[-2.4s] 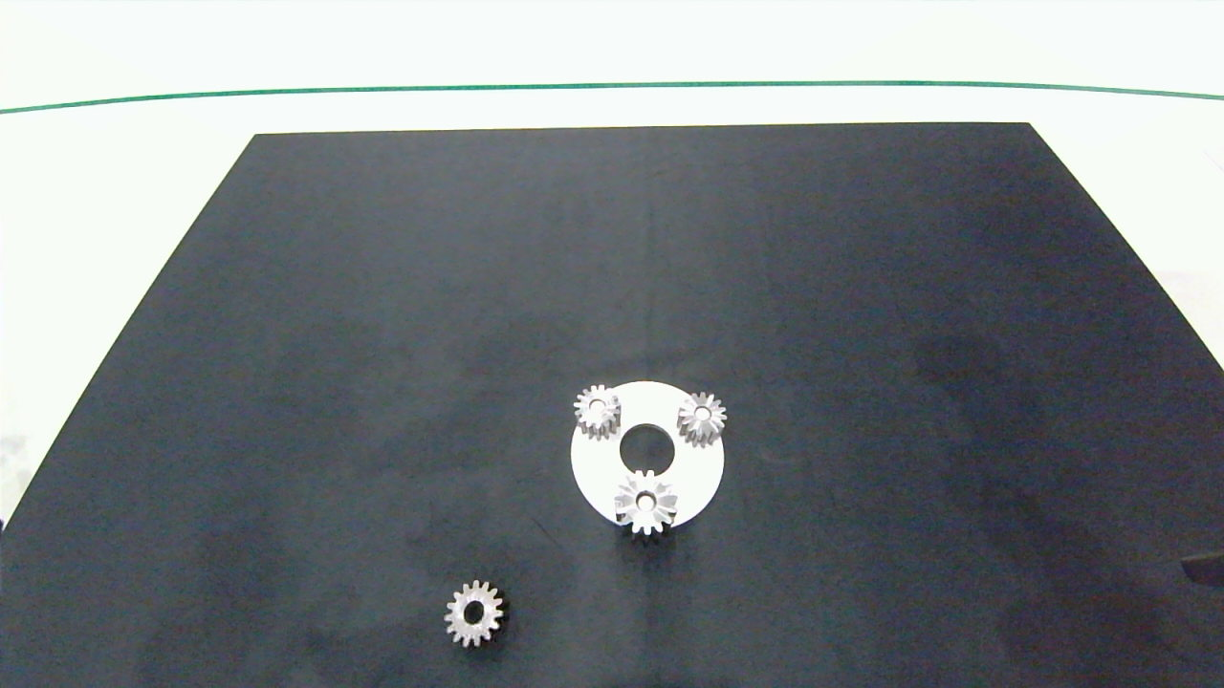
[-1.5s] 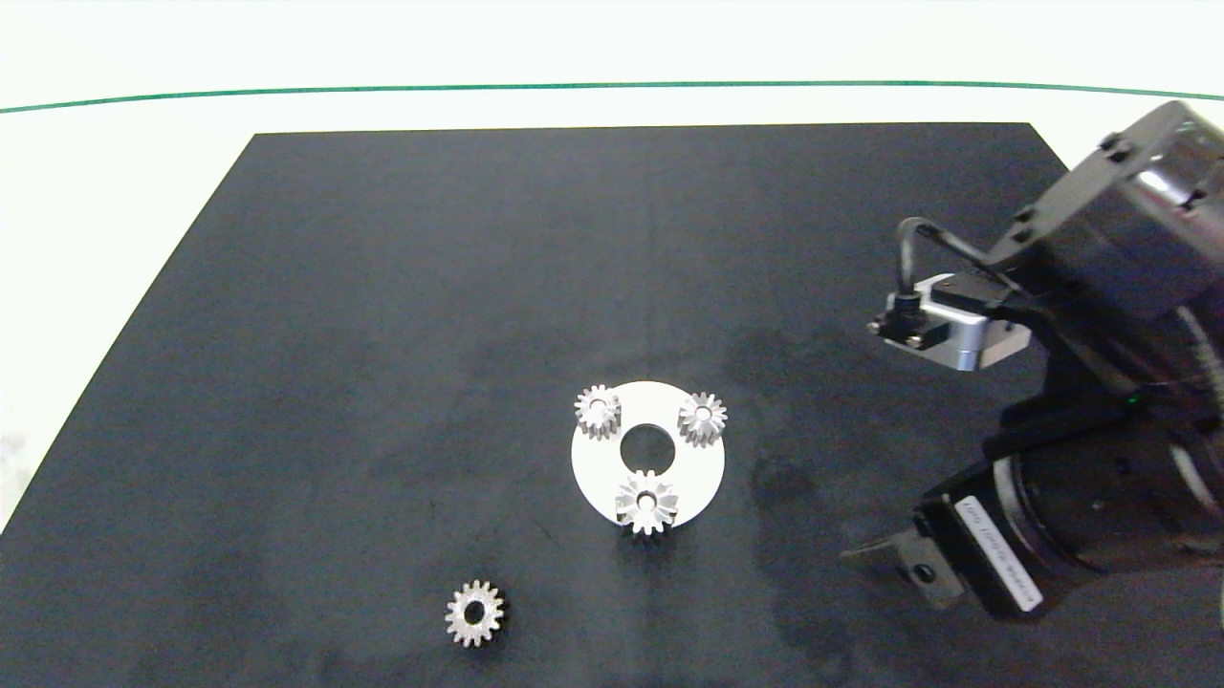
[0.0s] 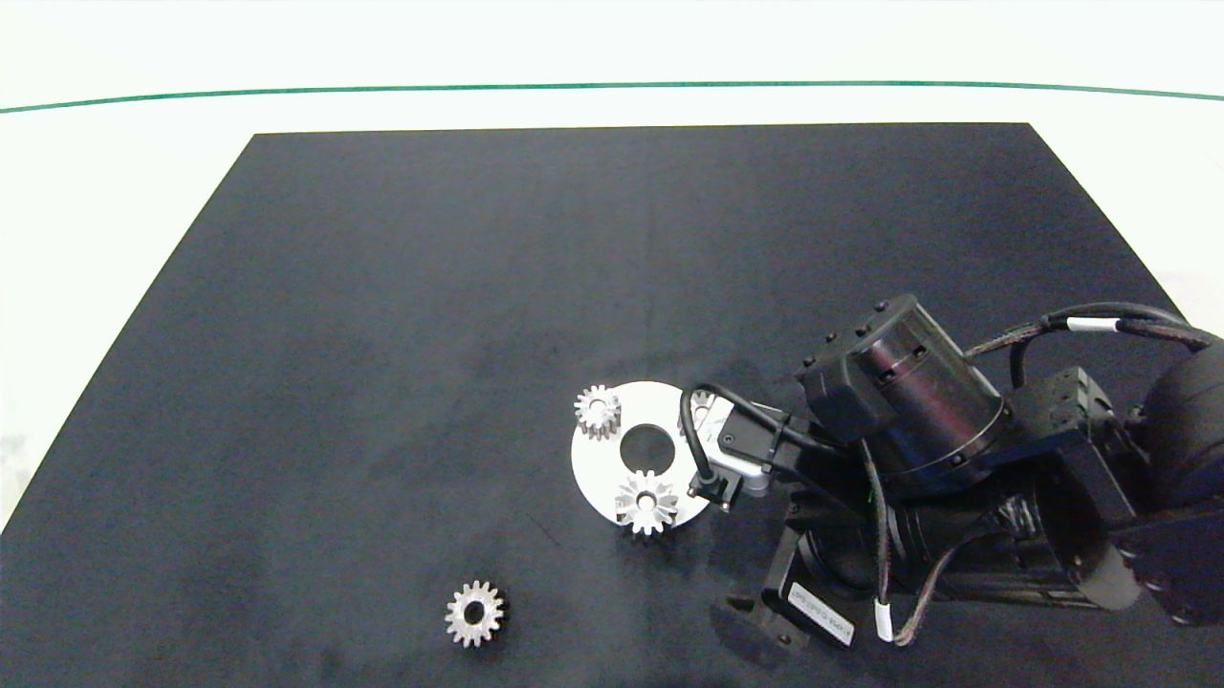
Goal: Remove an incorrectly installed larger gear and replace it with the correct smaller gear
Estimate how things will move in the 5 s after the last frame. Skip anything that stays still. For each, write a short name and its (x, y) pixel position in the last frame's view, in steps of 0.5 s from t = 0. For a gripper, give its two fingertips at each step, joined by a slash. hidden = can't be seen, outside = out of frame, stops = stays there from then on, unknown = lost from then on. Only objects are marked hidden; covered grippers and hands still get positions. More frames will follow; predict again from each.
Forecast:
large silver gear: (646, 503) (646, 503) (646, 503) (646, 503) (646, 503) (646, 503) (646, 503) (646, 503) (648, 502) (654, 498) (674, 504)
right gripper: (712, 604)/(755, 512) (713, 560)/(747, 471) (658, 566)/(688, 477) (629, 558)/(660, 470) (627, 557)/(655, 470) (625, 557)/(651, 470) (626, 553)/(649, 472) (631, 544)/(651, 475) (636, 537)/(654, 477) (641, 535)/(661, 473) (660, 542)/(682, 479)

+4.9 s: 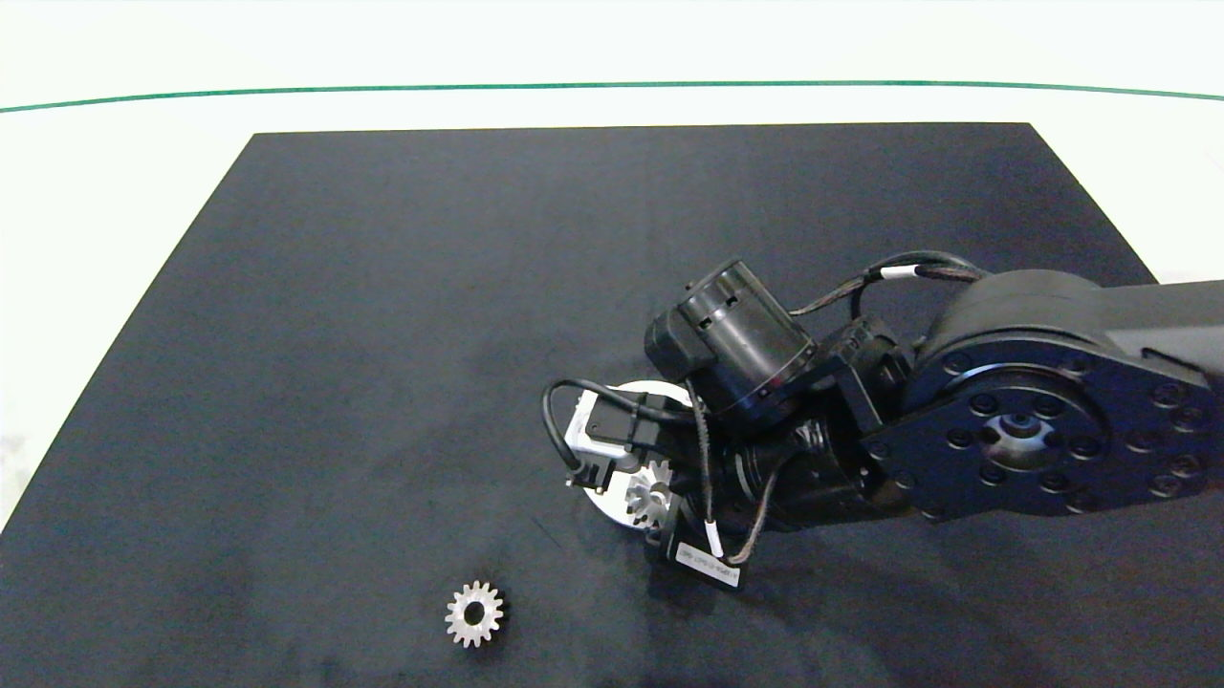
large silver gear: (658, 495) (719, 527) (780, 559) (825, 583) (837, 588) (849, 593) stops
right gripper: (645, 533)/(665, 470) (704, 565)/(727, 502) (764, 598)/(788, 533) (807, 620)/(832, 556) (818, 624)/(844, 560) (828, 628)/(857, 564) (817, 642)/(866, 554) (834, 579)/(907, 483) (920, 487)/(949, 453) (1026, 437)/(1030, 427) (1069, 429)/(1071, 419)

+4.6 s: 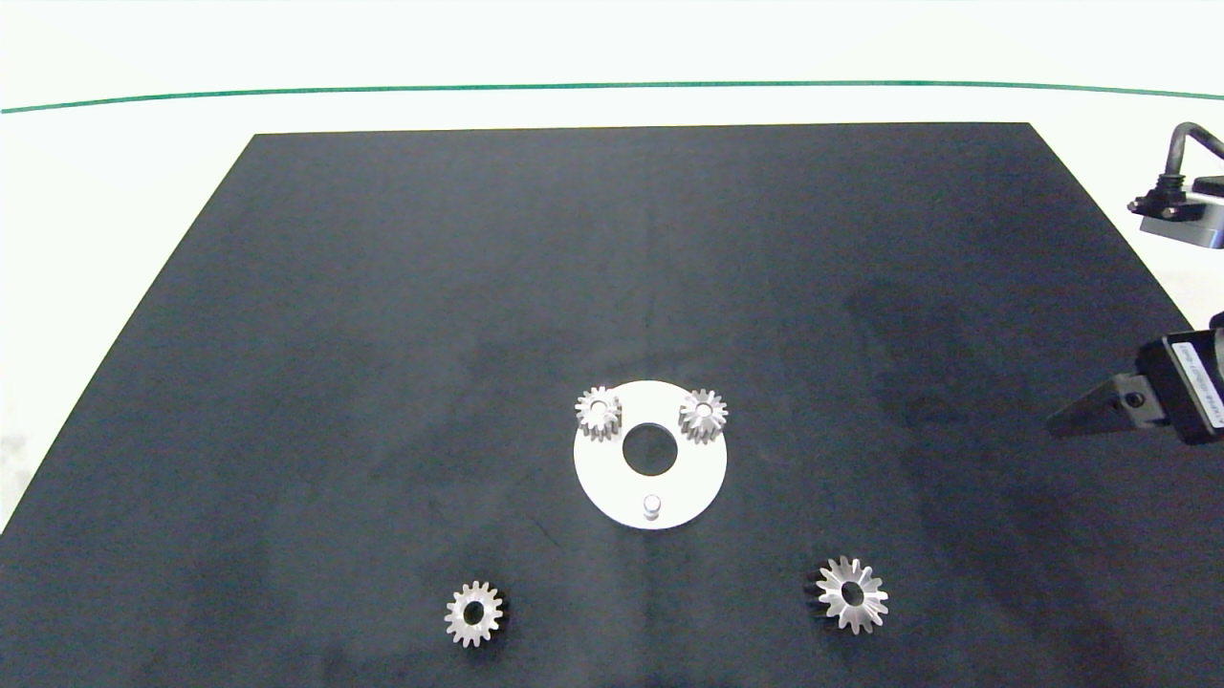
right gripper: (1046, 430)/(1050, 420) (1075, 428)/(1077, 419) (1077, 428)/(1079, 419) (1076, 429)/(1077, 419) (1072, 430)/(1074, 420) (1068, 428)/(1070, 418) (1056, 423)/(1058, 413) stops
left gripper: outside (29, 560)/(33, 545) (182, 560)/(187, 545) (324, 567)/(329, 551) (406, 587)/(410, 558) (441, 609)/(445, 530) (464, 627)/(463, 540) (468, 642)/(466, 551) (476, 647)/(473, 560) stops

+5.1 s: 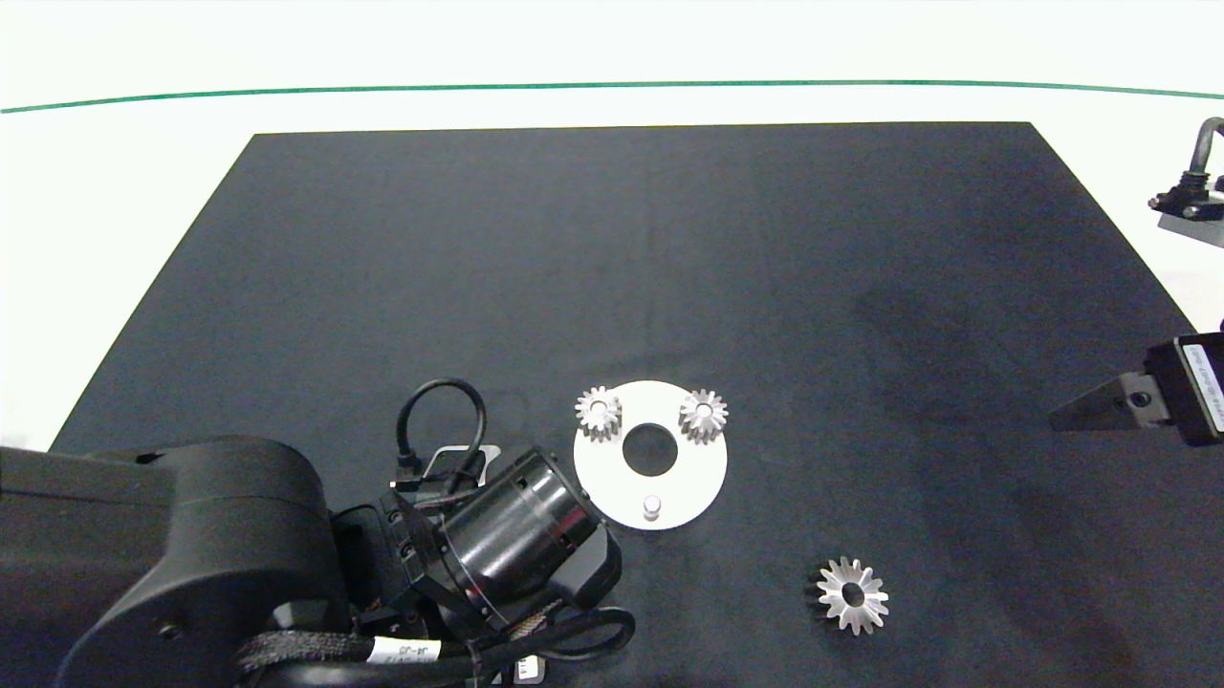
right gripper: (1048, 424)/(1050, 415) (1046, 426)/(1048, 417) (1043, 430)/(1045, 420) (1043, 430)/(1045, 420) (1044, 430)/(1046, 420) (1053, 426)/(1055, 417) (1097, 408)/(1099, 399) (1156, 388)/(1158, 379) (1194, 377)/(1196, 367) (1205, 374)/(1207, 365) (1203, 373)/(1205, 363)
left gripper: (480, 652)/(476, 566) (477, 655)/(473, 575) (478, 642)/(472, 587) (480, 638)/(474, 587) (482, 636)/(476, 585) (491, 626)/(485, 574) (525, 583)/(521, 530) (596, 549)/(592, 495) (648, 531)/(644, 479) (660, 524)/(658, 474) (657, 525)/(657, 475)

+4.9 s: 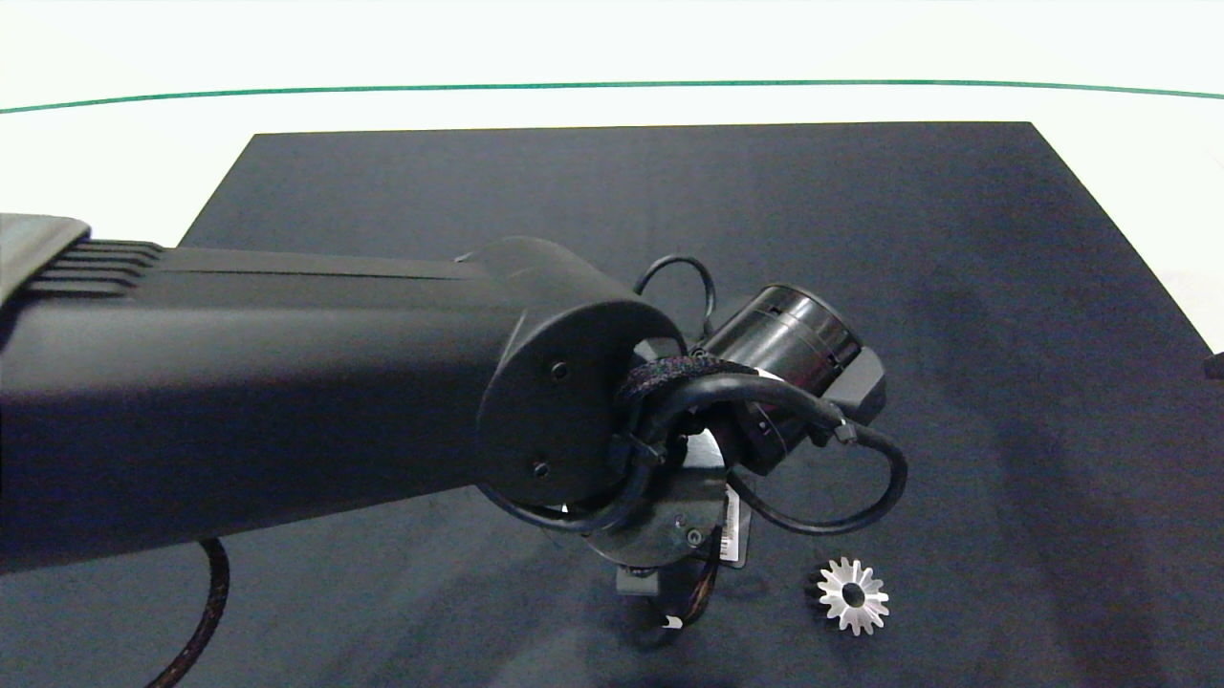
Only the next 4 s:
right gripper: (1203, 373)/(1205, 363) (1201, 373)/(1203, 363) (1199, 373)/(1201, 363) (1201, 373)/(1203, 363) (1199, 375)/(1201, 365) (1192, 383)/(1194, 373) (1166, 413)/(1168, 401) (1109, 440)/(1110, 428) (1089, 421)/(1089, 410)
left gripper: (658, 526)/(658, 476) (651, 522)/(653, 472) (649, 527)/(652, 477) (639, 532)/(644, 479) (620, 537)/(626, 467) (569, 530)/(573, 447) (401, 474)/(388, 407) (217, 431)/(218, 412) (216, 433)/(220, 416)

